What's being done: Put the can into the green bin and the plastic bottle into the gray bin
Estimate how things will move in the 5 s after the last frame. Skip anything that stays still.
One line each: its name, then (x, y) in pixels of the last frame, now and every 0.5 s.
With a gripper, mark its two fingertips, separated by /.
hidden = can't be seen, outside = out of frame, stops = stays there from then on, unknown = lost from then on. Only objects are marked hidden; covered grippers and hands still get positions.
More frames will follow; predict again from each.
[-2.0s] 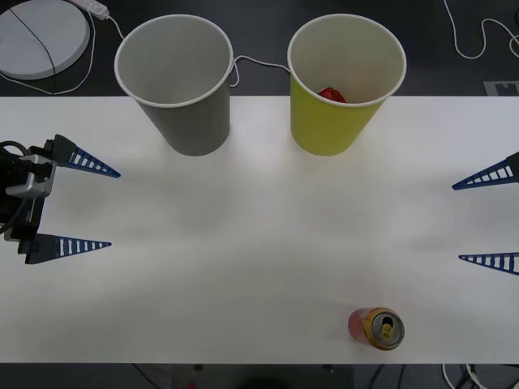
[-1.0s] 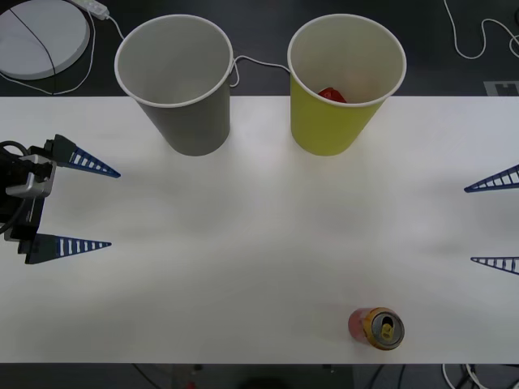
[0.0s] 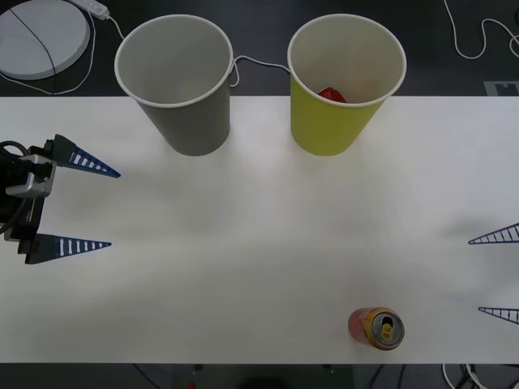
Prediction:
orange and red soda can: (376, 328) (376, 328) (376, 328) (376, 328) (376, 328) (376, 328) (376, 328) (376, 325) (382, 311) (395, 289) (410, 270)
robot's right gripper: (481, 306)/(471, 245) (474, 335)/(463, 273) (444, 349)/(436, 286) (413, 356)/(408, 293) (390, 363)/(386, 299) (370, 364)/(368, 302) (358, 356)/(358, 302) (358, 335)/(358, 320) (359, 325)/(358, 310) (376, 301)/(375, 287) (392, 282)/(391, 268)

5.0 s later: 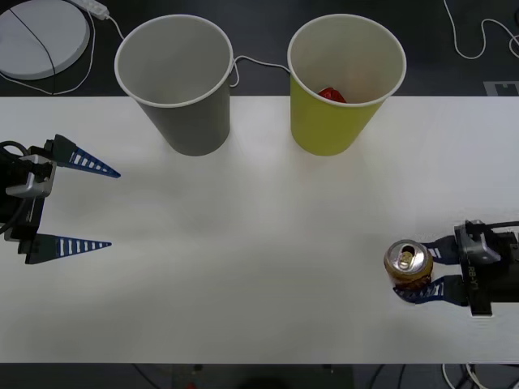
orange and red soda can: (410, 270) (433, 241) (456, 205) (451, 141) (438, 91) (413, 63) (388, 35) (363, 42) (336, 87) (326, 104) (326, 104)
robot's right gripper: (392, 282)/(391, 268) (411, 253)/(412, 239) (431, 217)/(433, 205) (434, 160)/(438, 149) (414, 93)/(419, 84) (381, 48)/(389, 41) (358, 36)/(366, 29) (351, 38)/(368, 20) (358, 42)/(386, 13) (406, 61)/(423, 21) (449, 111)/(449, 53)

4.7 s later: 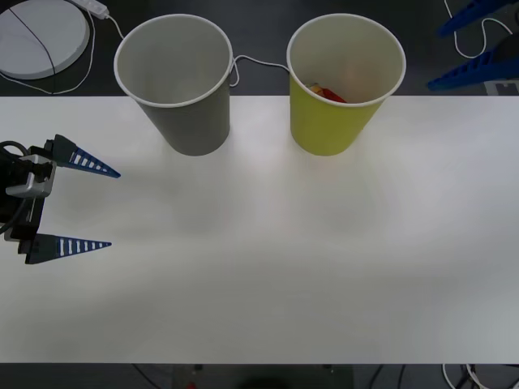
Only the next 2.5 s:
robot's right gripper: (431, 83)/(438, 35) (462, 141)/(455, 75) (475, 190)/(464, 121) (475, 225)/(463, 157) (465, 242)/(457, 177) (457, 255)/(454, 191)

